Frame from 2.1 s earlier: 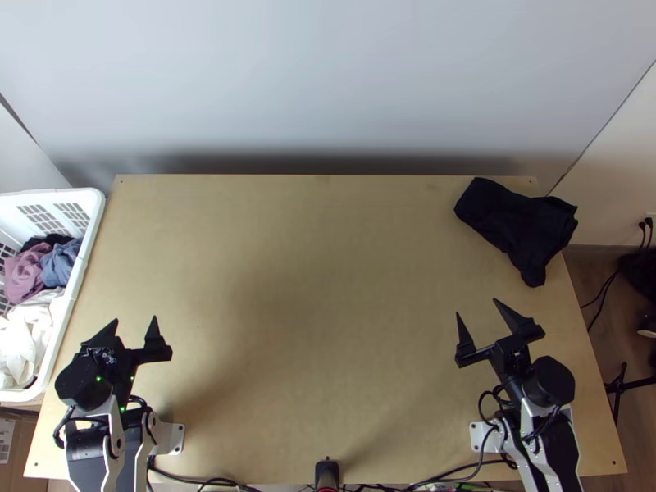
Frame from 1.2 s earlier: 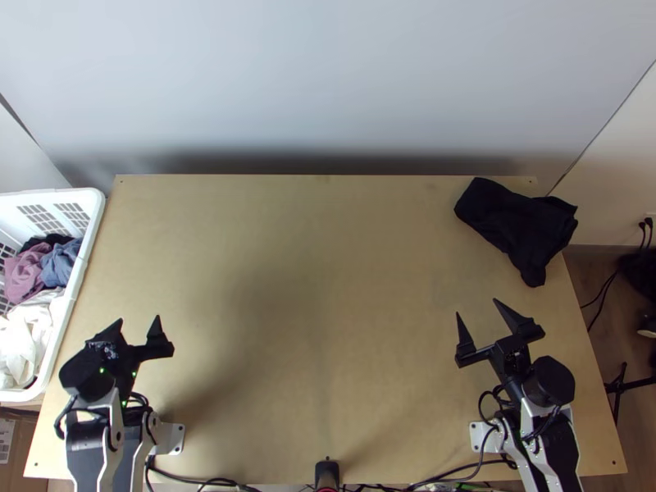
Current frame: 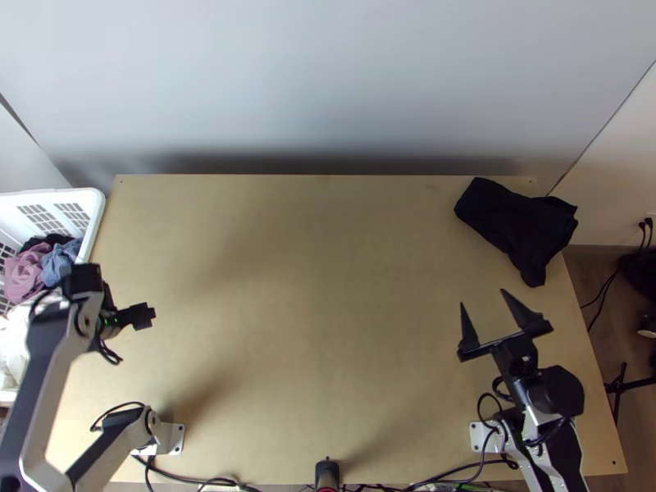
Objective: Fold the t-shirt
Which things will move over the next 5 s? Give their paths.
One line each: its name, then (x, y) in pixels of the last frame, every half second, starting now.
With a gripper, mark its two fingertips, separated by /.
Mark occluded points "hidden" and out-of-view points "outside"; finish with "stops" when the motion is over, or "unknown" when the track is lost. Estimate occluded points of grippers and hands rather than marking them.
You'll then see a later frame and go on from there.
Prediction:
blue t-shirt: (60, 262) hidden hidden (60, 262) (60, 262) (60, 262) (60, 262) (60, 263) (60, 264) (59, 263) (54, 245)
robot's left gripper: (102, 332)/(141, 322) (83, 301)/(127, 292) (77, 281)/(124, 272) (42, 273)/(92, 259) outside outside/(22, 283) (8, 271)/(42, 252) (39, 264)/(68, 247) (54, 263)/(80, 249) (73, 259)/(73, 259) (49, 220)/(49, 220)
robot's right gripper: (458, 303)/(501, 287) (467, 294)/(514, 281) (473, 284)/(518, 276) (479, 234)/(526, 233) (484, 225)/(532, 221) (483, 232)/(532, 217) (481, 260)/(526, 240) (483, 274)/(526, 253) (489, 280)/(532, 262) (490, 283)/(534, 266) (492, 276)/(536, 259)

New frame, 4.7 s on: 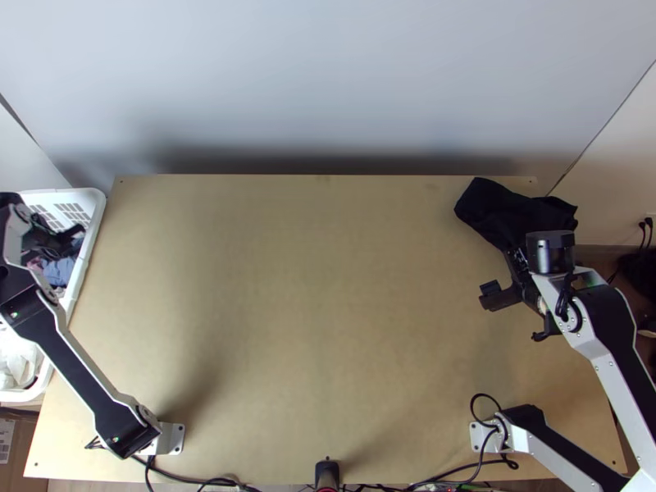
blue t-shirt: (58, 261) (52, 235) (60, 209) (176, 232) (260, 288) (295, 327) (320, 348) stops
robot's left gripper: (72, 253)/(72, 253) (35, 196)/(35, 196) (50, 140)/(50, 140) (165, 169)/(165, 169) (266, 265)/(266, 265) (339, 298)/(339, 298) (354, 281)/(375, 326) (275, 334)/(288, 376) (251, 340)/(264, 376) (253, 343)/(266, 375) (259, 351)/(268, 375)
robot's right gripper: (491, 283)/(534, 265) (492, 274)/(537, 258) (496, 276)/(543, 260) (498, 286)/(546, 270) (500, 290)/(548, 274) (506, 291)/(555, 277) (508, 288)/(558, 275) (500, 292)/(547, 277) stops

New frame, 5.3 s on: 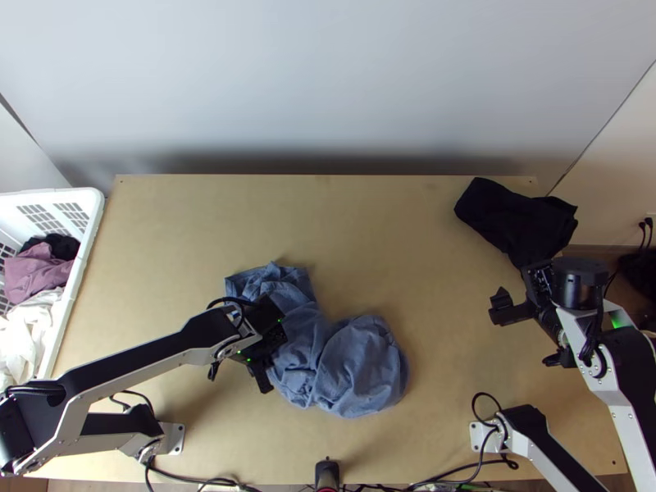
blue t-shirt: (320, 346) (322, 343) (320, 336) (316, 328) (311, 321) (309, 316) (311, 297) (324, 253) (342, 221) (354, 223) (364, 238)
robot's left gripper: (265, 359)/(267, 365) (273, 344)/(273, 344) (282, 290)/(282, 290) (284, 256)/(284, 256) (287, 241)/(287, 241) (284, 237)/(284, 237) (274, 227)/(274, 227) (260, 183)/(260, 183) (226, 130)/(226, 130) (174, 85)/(174, 85) (218, 114)/(218, 114)
robot's right gripper: (498, 288)/(545, 273) (477, 292)/(520, 273) (421, 311)/(450, 279) (367, 305)/(391, 271) (315, 319)/(334, 278) (313, 311)/(315, 306) (349, 250)/(349, 249) (413, 179)/(413, 179) (482, 127)/(483, 127) (521, 91)/(522, 90) (514, 119)/(514, 118)

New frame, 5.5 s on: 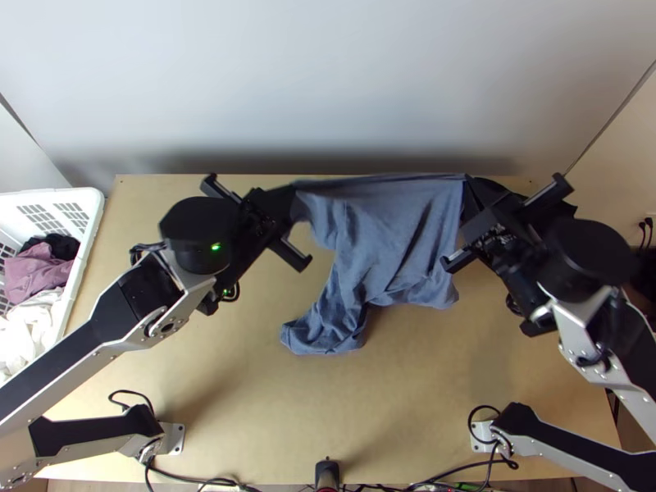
blue t-shirt: (373, 252) (343, 254) (296, 284) (301, 286) (305, 289) (307, 292) stops
robot's left gripper: (282, 175)/(282, 175) (216, 189)/(216, 189) (241, 196)/(241, 196) (269, 192)/(269, 192) (309, 254)/(312, 257) (253, 235)/(286, 269) (184, 249)/(222, 274) (150, 271)/(191, 289) (142, 289)/(184, 304) (145, 293)/(185, 309) (149, 290)/(189, 308)
robot's right gripper: (485, 165)/(485, 165) (481, 158)/(481, 158) (464, 177)/(503, 158) (446, 189)/(495, 162) (431, 202)/(476, 171) (419, 228)/(459, 193) (365, 269)/(390, 227) (293, 302)/(306, 258) (266, 319)/(279, 279) (282, 302)/(297, 267) (296, 308)/(307, 279)

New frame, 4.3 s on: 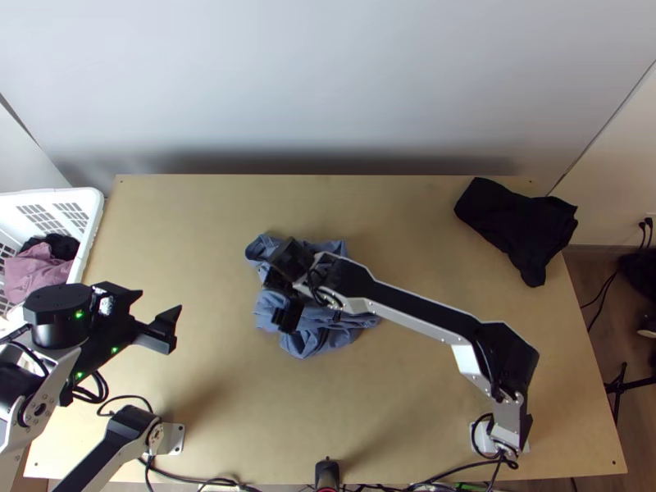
blue t-shirt: (310, 295) (310, 295) (310, 295) (316, 295) (328, 289) (350, 275) (366, 263) (376, 305) (377, 316) stops
robot's left gripper: (143, 292)/(184, 309) (147, 291)/(188, 309) (148, 292)/(188, 310) (155, 289)/(194, 308) (173, 276)/(210, 299) (179, 273)/(215, 296) (191, 267)/(226, 291) (199, 264)/(234, 289) (190, 270)/(226, 292) (176, 272)/(213, 291) (172, 274)/(209, 292)
robot's right gripper: (272, 310)/(286, 273) (294, 305)/(307, 273) (289, 297)/(291, 292) (302, 261)/(302, 261) (337, 231)/(337, 231) (361, 190)/(361, 190) (394, 158)/(395, 158) (412, 244)/(423, 217) (394, 309)/(413, 267) (379, 303)/(399, 271) (391, 302)/(412, 274)

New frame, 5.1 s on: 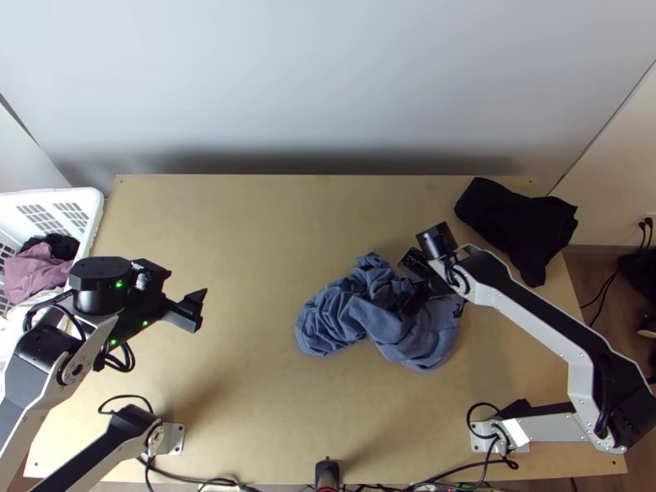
blue t-shirt: (378, 316) (381, 300) (393, 284) (445, 263) (444, 278) (449, 288) (450, 289) (450, 289) (447, 288) (444, 289) (441, 289)
robot's left gripper: (171, 273)/(209, 292) (172, 274)/(209, 293) (177, 273)/(214, 293) (195, 285)/(229, 304) (238, 306)/(265, 326) (305, 298)/(328, 322) (369, 284)/(392, 309) (383, 286)/(406, 309) (378, 287)/(401, 309) (393, 297)/(411, 316) (396, 295)/(396, 295)
robot's right gripper: (395, 299)/(415, 272) (408, 273)/(408, 272) (435, 199)/(435, 199) (551, 148)/(551, 147) (544, 178)/(545, 177) (559, 208)/(560, 208) (563, 212)/(563, 212) (561, 209)/(562, 209) (551, 209)/(551, 209) (542, 210)/(543, 209) (539, 209)/(540, 208)

